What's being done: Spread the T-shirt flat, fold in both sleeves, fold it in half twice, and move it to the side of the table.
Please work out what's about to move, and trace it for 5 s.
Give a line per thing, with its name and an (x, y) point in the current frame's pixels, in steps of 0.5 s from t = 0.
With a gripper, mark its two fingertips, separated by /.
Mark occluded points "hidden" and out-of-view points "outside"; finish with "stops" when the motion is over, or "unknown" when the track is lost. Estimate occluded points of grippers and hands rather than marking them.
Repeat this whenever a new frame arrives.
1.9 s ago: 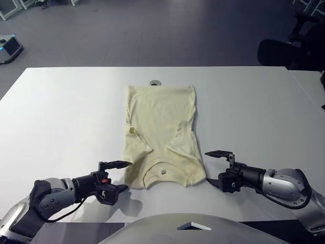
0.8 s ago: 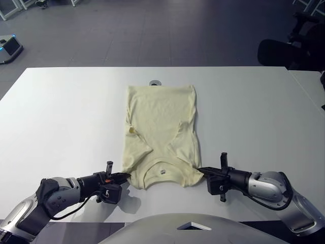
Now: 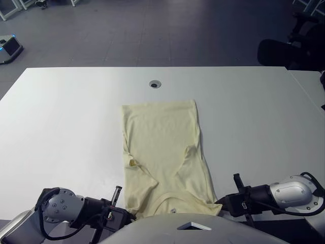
pale yellow T-shirt: (165, 163) (168, 160) (166, 144) (165, 133) (165, 126) (165, 124) (167, 122) (167, 121) (167, 122) (169, 125) (166, 131)
left gripper: (137, 218)/(136, 221) (145, 199)/(143, 204) (143, 160)/(142, 163) (138, 125)/(137, 126) (138, 101)/(137, 102) (134, 101)/(133, 103) (133, 94)/(134, 98) (125, 83)/(136, 96) (131, 107)/(141, 132) (129, 96)/(138, 122) (124, 69)/(137, 96)
right gripper: (214, 203)/(216, 205) (216, 187)/(218, 194) (208, 141)/(208, 148) (200, 108)/(198, 114) (194, 95)/(193, 100) (193, 96)/(192, 100) (197, 89)/(194, 94) (202, 71)/(190, 84) (196, 83)/(188, 106) (194, 91)/(191, 115) (180, 89)/(172, 111)

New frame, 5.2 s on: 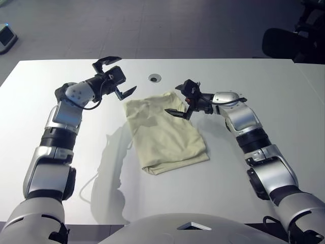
pale yellow T-shirt: (165, 133) (173, 127) (178, 125) (178, 125) (178, 125) (178, 125) (176, 128) (173, 131) (171, 135) (171, 143) (170, 148)
left gripper: (122, 58)/(137, 86) (117, 71)/(136, 97) (137, 106)/(150, 133) (151, 140)/(151, 168) (155, 146)/(154, 162) (158, 152)/(158, 155) (156, 156)/(156, 159) (154, 161)/(154, 164) (151, 164)/(152, 167) (149, 164)/(149, 168) (147, 159)/(147, 164)
right gripper: (175, 88)/(164, 110) (197, 88)/(183, 105) (218, 79)/(198, 96) (231, 98)/(209, 119) (219, 121)/(209, 147) (207, 145)/(208, 175) (204, 149)/(206, 169) (202, 153)/(203, 163) (200, 156)/(201, 159) (200, 156)/(198, 162) (200, 153)/(195, 161)

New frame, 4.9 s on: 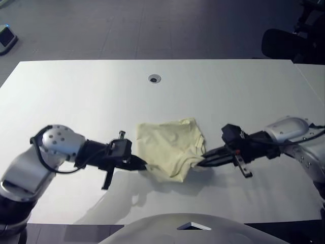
pale yellow T-shirt: (171, 149) (169, 143) (168, 136) (167, 131) (167, 131) (167, 131) (174, 128) (193, 122) (238, 115) (264, 119) (268, 121)
left gripper: (147, 163)/(147, 168) (147, 142)/(147, 147) (146, 121)/(147, 126) (146, 104)/(149, 110) (148, 103)/(155, 113) (150, 102)/(161, 117) (139, 85)/(156, 100) (115, 60)/(139, 70) (102, 59)/(130, 64) (94, 71)/(125, 72) (90, 83)/(125, 82)
right gripper: (201, 156)/(196, 165) (197, 140)/(193, 147) (193, 124)/(191, 130) (189, 112)/(187, 118) (182, 115)/(179, 126) (176, 118)/(172, 134) (178, 114)/(171, 132) (197, 107)/(185, 123) (252, 104)/(228, 109) (274, 102)/(244, 104) (242, 90)/(209, 90)

